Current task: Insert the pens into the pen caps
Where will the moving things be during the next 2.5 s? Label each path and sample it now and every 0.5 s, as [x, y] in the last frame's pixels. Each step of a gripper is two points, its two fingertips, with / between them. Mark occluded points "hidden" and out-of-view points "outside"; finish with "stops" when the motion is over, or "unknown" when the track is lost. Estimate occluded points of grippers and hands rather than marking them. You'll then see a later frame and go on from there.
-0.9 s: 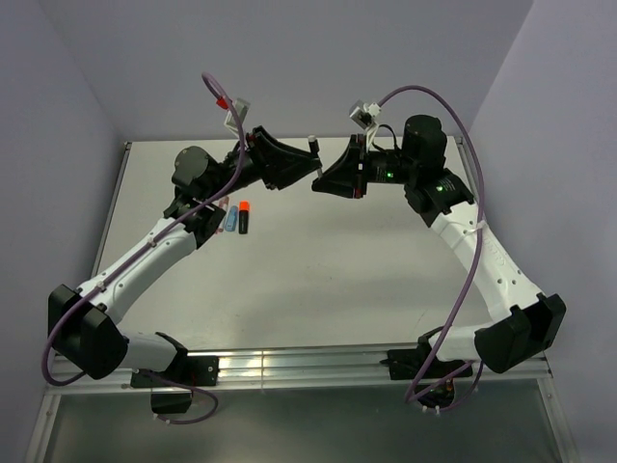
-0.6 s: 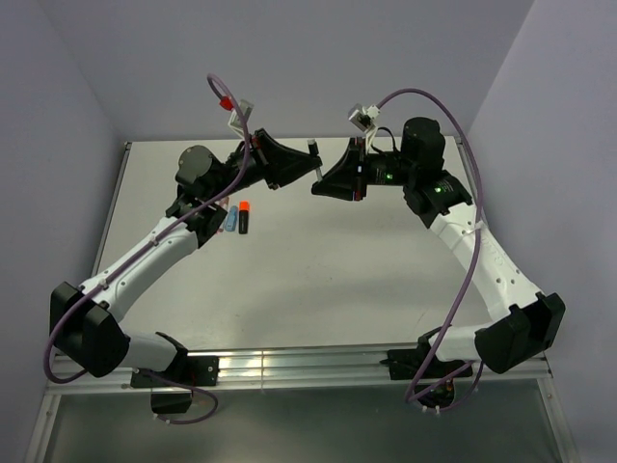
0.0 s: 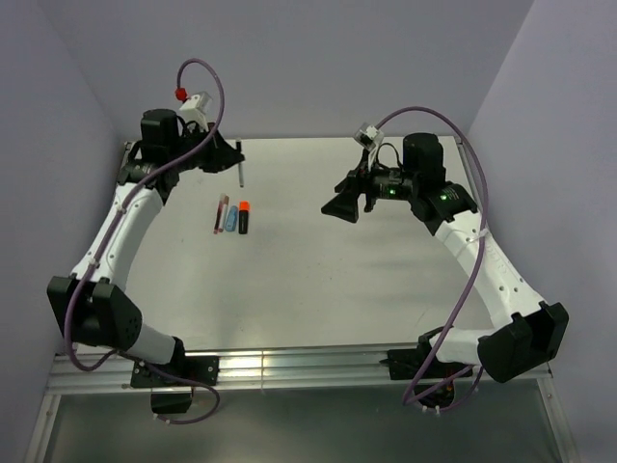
white pen with black cap: [240, 164] [211, 202] [208, 215] [212, 219] stops
robot's left gripper: [242, 157]/[242, 157] [207, 205]/[207, 205] [212, 212]/[212, 211] [212, 215]/[215, 214] [208, 213]/[216, 212] [190, 158]/[220, 162]
robot's right gripper: [321, 208]/[334, 189] [331, 218]/[349, 199] [330, 218]/[348, 200] [330, 218]/[348, 200] [332, 217]/[351, 199] [369, 197]/[393, 188]

